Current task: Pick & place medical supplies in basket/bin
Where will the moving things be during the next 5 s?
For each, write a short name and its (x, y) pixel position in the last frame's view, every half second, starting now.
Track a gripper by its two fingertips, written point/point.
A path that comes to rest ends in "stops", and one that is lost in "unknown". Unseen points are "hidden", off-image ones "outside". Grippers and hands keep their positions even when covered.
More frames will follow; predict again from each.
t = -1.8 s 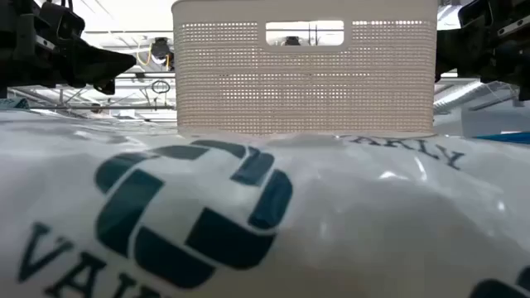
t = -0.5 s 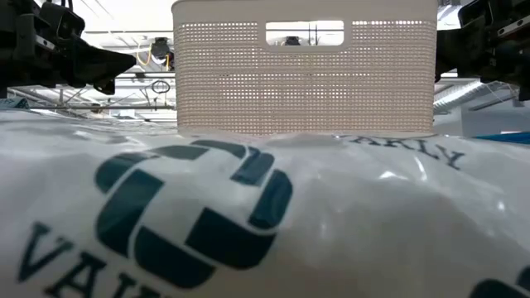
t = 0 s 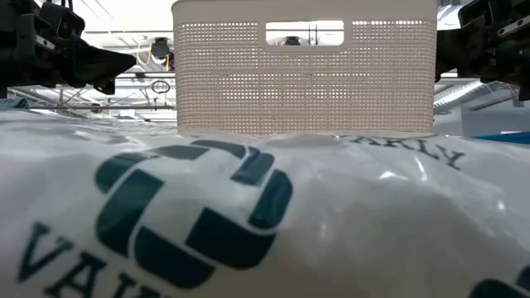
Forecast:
robot's left gripper: (136, 62)/(134, 60) (136, 62)/(134, 60) (136, 62)/(134, 60) (136, 61)/(134, 59) (135, 49)/(133, 47) (134, 42)/(132, 39) (134, 41)/(132, 38) (136, 43)/(134, 40) stops
robot's right gripper: (417, 56)/(417, 57) (417, 57)/(417, 57) (417, 57)/(417, 57) (417, 56)/(417, 57) (417, 57)/(417, 57) (437, 7)/(436, 7) outside outside outside outside outside/(485, 57)

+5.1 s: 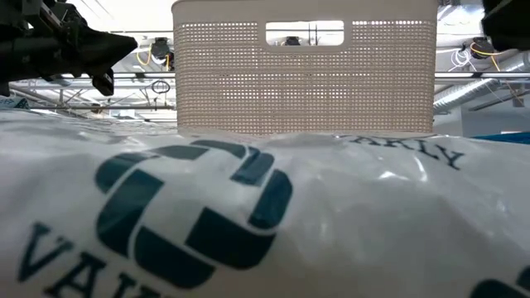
blue packet: (512, 156) (512, 156) (512, 156) (509, 150) (506, 142) (495, 66) hidden hidden hidden hidden hidden
robot's right gripper: outside/(472, 72) outside/(453, 137) outside/(449, 197) outside/(448, 211) (517, 220)/(456, 206) (506, 65)/(448, 82) outside outside outside outside outside

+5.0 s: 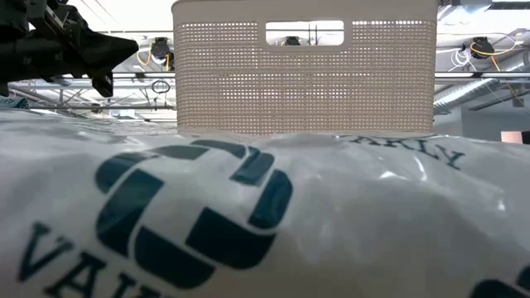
robot's right gripper: outside outside (292, 44)/(291, 49) (284, 88)/(283, 91) (292, 142)/(290, 143) (298, 159)/(294, 158) (310, 191)/(304, 190) (312, 188)/(306, 187) (315, 173)/(307, 172) (315, 171)/(307, 170) (312, 114)/(305, 115)

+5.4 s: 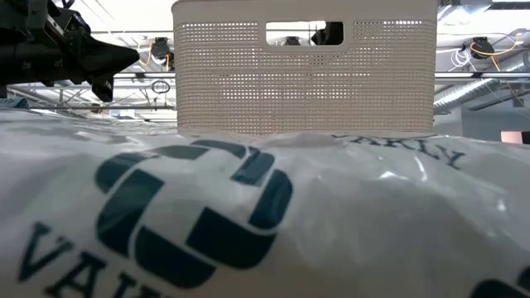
robot's left gripper: (139, 57)/(138, 55) (140, 57)/(138, 55) (140, 58)/(138, 56) (140, 58)/(138, 56) (140, 58)/(138, 56) (140, 59)/(138, 56) (140, 62)/(138, 60) (140, 62)/(138, 60) outside outside outside
robot's right gripper: (312, 80)/(310, 80) (313, 51)/(313, 51) outside outside outside (403, 4)/(403, 4) (398, 39)/(398, 39) (402, 42)/(402, 42) (401, 41)/(401, 41) stops

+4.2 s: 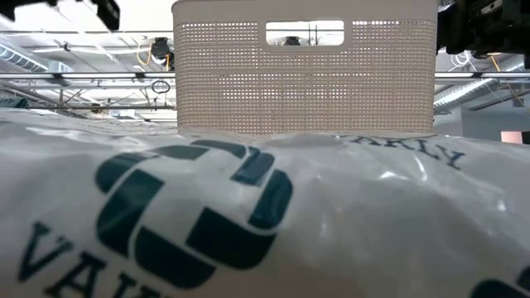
robot's left gripper: outside outside outside outside (190, 5)/outside (151, 77)/(151, 72) (137, 129)/(146, 104) (133, 152)/(138, 134) (147, 164)/(157, 157) (142, 216)/(147, 233) (139, 220)/(140, 231)

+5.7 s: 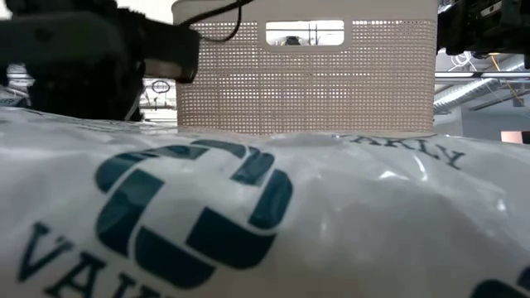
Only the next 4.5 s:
red bottle with white cap: hidden (123, 15) hidden hidden hidden hidden (113, 1) (143, 1) hidden (273, 17)
robot's left gripper: (131, 199)/(125, 206) (177, 49)/(167, 27) (176, 5)/outside outside outside outside outside outside outside (281, 10)/outside
robot's right gripper: (401, 40)/(401, 40) (401, 40)/(401, 40) (401, 40)/(401, 40) (401, 40)/(401, 40) (401, 40)/(401, 40) (401, 40)/(401, 40) (401, 35)/(401, 35) (401, 35)/(401, 35) (401, 32)/(401, 32) (402, 29)/(402, 29)

